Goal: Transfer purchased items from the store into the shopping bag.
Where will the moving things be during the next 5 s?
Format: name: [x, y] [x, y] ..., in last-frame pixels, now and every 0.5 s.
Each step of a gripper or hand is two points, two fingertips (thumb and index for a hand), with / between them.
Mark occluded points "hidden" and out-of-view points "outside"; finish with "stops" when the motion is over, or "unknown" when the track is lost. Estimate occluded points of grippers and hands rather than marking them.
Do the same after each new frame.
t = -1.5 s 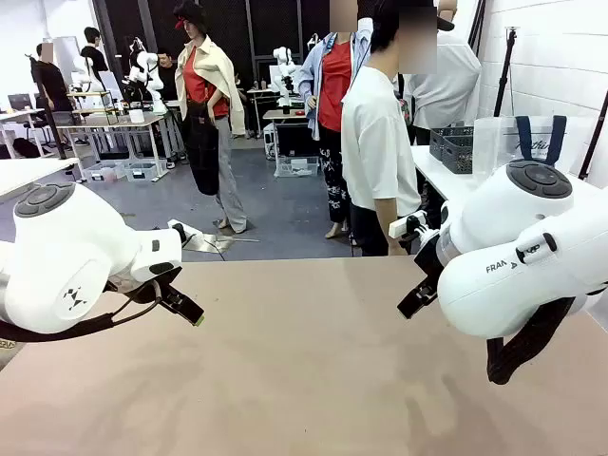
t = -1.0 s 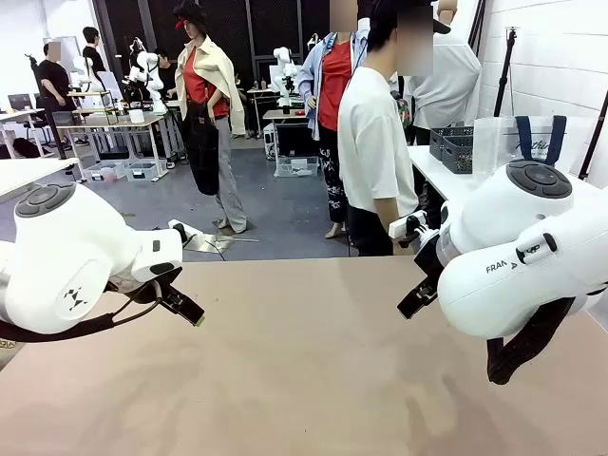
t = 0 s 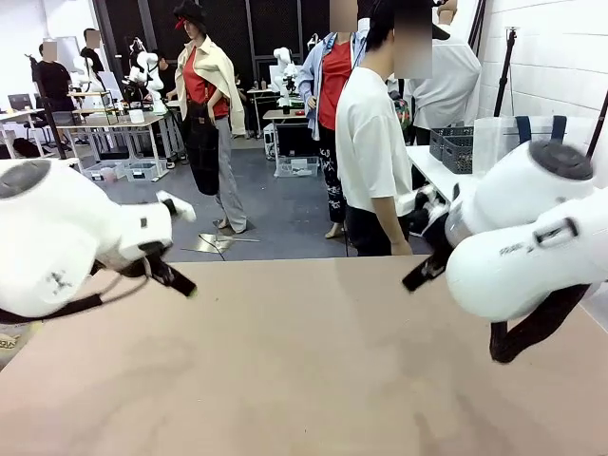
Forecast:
translucent shopping bag with navy handles: [528, 158] [528, 158] [528, 158] [528, 158] [528, 158] [539, 158] [515, 157] [470, 163] [423, 170] [375, 177] [348, 207]
hand on the left: [413, 260]/[409, 270] [423, 240]/[417, 250] [432, 219]/[426, 230] [454, 188]/[460, 196] [476, 157]/[494, 163] [486, 153]/[501, 161] [467, 156]/[479, 162] [423, 161]/[434, 167] [374, 165]/[384, 173] [326, 170]/[334, 179] outside
robot's left gripper: [193, 295]/[162, 276] [96, 214]/[52, 204] outside stops
robot's right gripper: [441, 266]/[408, 287] [596, 187]/[544, 190] outside stops

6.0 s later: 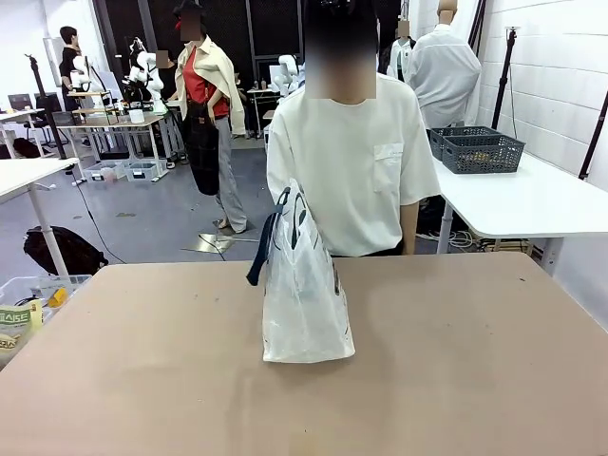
hand on the left: outside outside outside outside outside outside [353, 264]/[349, 274] [385, 232]/[381, 242] [434, 186]/[435, 194] [471, 156]/[479, 159] [471, 144]/[490, 150]
robot's left gripper: outside outside outside [16, 200]/outside [144, 149]/[107, 138] [191, 167]/[159, 156] [208, 161]/[175, 154] [272, 166]/[243, 158] [284, 170]/[257, 163] [292, 185]/[266, 180] [290, 191]/[265, 186]
robot's right gripper: outside outside outside outside [532, 128]/[484, 131] [455, 155]/[416, 167] [455, 168]/[414, 178] [380, 181]/[335, 191] [336, 177]/[292, 179] [327, 202]/[283, 203] [331, 214]/[288, 216]

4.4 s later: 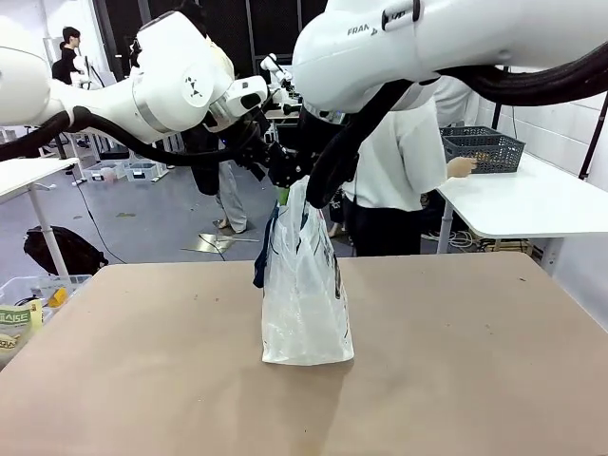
translucent shopping bag with navy handles: [304, 277] [303, 277] [303, 277] [302, 276] [298, 274] [292, 273] [285, 272] [277, 270] stops
dark gray plastic basket: [483, 154] [483, 154] [483, 154] [479, 157] [474, 160] [468, 163] [460, 166] [452, 170] [435, 184] [411, 206] [406, 229]
brown spiral notebook: hidden hidden hidden hidden hidden hidden hidden [448, 178] [433, 191] [407, 213] [399, 237]
yellow tape measure: [481, 157] hidden hidden hidden hidden hidden hidden [454, 175] [440, 187] [416, 208] [410, 232]
hand on the left: [471, 159]/[477, 162] [471, 144]/[489, 149] [471, 142]/[492, 153] [466, 146]/[485, 158] [464, 150]/[480, 163] [453, 150]/[469, 164] [435, 148]/[453, 162] [417, 145]/[437, 161] [392, 157]/[408, 174] [363, 178]/[372, 196] [353, 192]/[359, 213]
hand on the right: outside outside outside outside outside outside outside [432, 140]/[446, 145] [428, 149]/[440, 157] [420, 165]/[431, 177] [430, 185]/[442, 199]
robot's left gripper: [291, 184]/[265, 178] [291, 191]/[266, 186] [290, 190]/[265, 186] [286, 194]/[270, 190] [276, 194]/[272, 193] [256, 187]/[256, 186] [217, 195]/[217, 195] stops
robot's right gripper: [326, 198]/[282, 200] [331, 212]/[288, 214] [332, 220]/[290, 223] [322, 223]/[300, 225] [314, 223]/[314, 223] [320, 221]/[319, 221] [328, 222]/[327, 222] stops

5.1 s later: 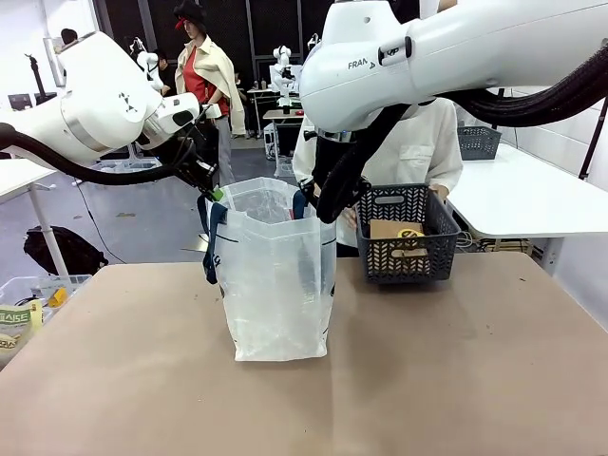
dark gray plastic basket: [406, 234] [406, 250] [406, 267] [406, 276] stops
brown spiral notebook: [398, 241] [398, 257] [398, 273] [398, 283] [398, 283] [398, 283] [398, 281] [397, 276] [395, 234] [345, 172] [287, 170]
yellow tape measure: [409, 237] [410, 253] [410, 270] [410, 280] [410, 280] [410, 280] [412, 279] [414, 276] [423, 279] stops
hand on the left: [352, 194]/[357, 217] [352, 206]/[354, 228] [352, 218]/[351, 240] [352, 225]/[348, 247] [353, 226]/[348, 247] [354, 227]/[348, 248] [360, 239]/[361, 247] [370, 259]/[383, 245] [372, 227]/[389, 230] [315, 169]/[329, 165] [278, 162]/[292, 156]
hand on the right: [433, 189]/[446, 203] [432, 203]/[444, 217] [432, 217]/[442, 231] [431, 225]/[441, 239] stops

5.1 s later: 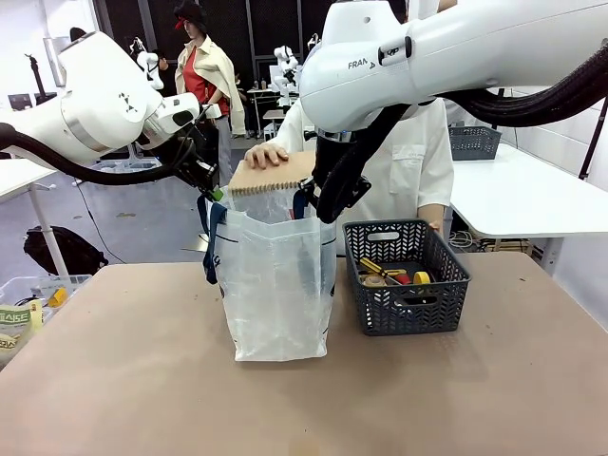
brown spiral notebook: [275, 173] [276, 226] [279, 321] stops
black-handled scissors: [401, 287] [401, 287] [401, 287] [401, 287] [402, 288] [403, 289] [405, 290] [383, 235] [351, 188] [287, 186] [277, 253]
blue and white marker: hidden hidden hidden hidden hidden hidden [399, 276] hidden hidden [280, 152] [277, 196]
hand on the left: [273, 163]/[287, 158] [281, 174]/[275, 185] [377, 237]/[389, 231] [388, 280]/[399, 284] [389, 282]/[400, 286] [390, 283]/[400, 287] [391, 284]/[401, 289] [363, 228]/[372, 233] [329, 177]/[334, 185] [282, 167]/[275, 178] [276, 209]/[268, 223]

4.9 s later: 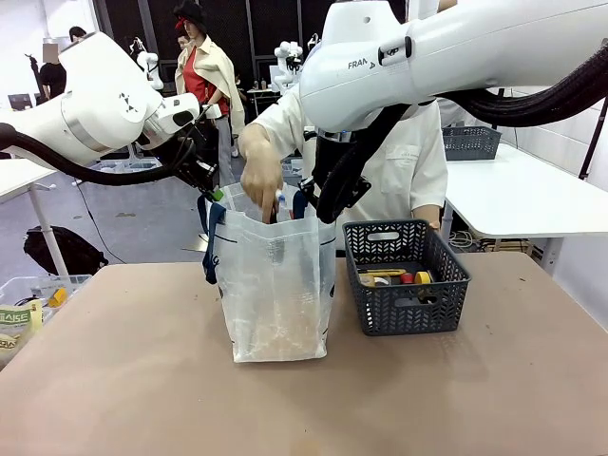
black-handled scissors: [275, 234] [285, 329] [287, 331] stops
gray and black marker: [403, 298] [403, 298] [403, 298] [403, 298] [402, 294] [401, 288] [389, 239] [298, 185] [291, 298] [295, 329] [295, 332]
hand on the left: [275, 207]/[267, 222] [280, 217]/[270, 228] [328, 236]/[313, 252] [376, 255]/[356, 276] [393, 269]/[380, 286] [390, 278]/[391, 288] [381, 240]/[392, 248] [295, 187]/[285, 197] [291, 176]/[265, 186] [327, 212]/[307, 222] [368, 258]/[358, 267]

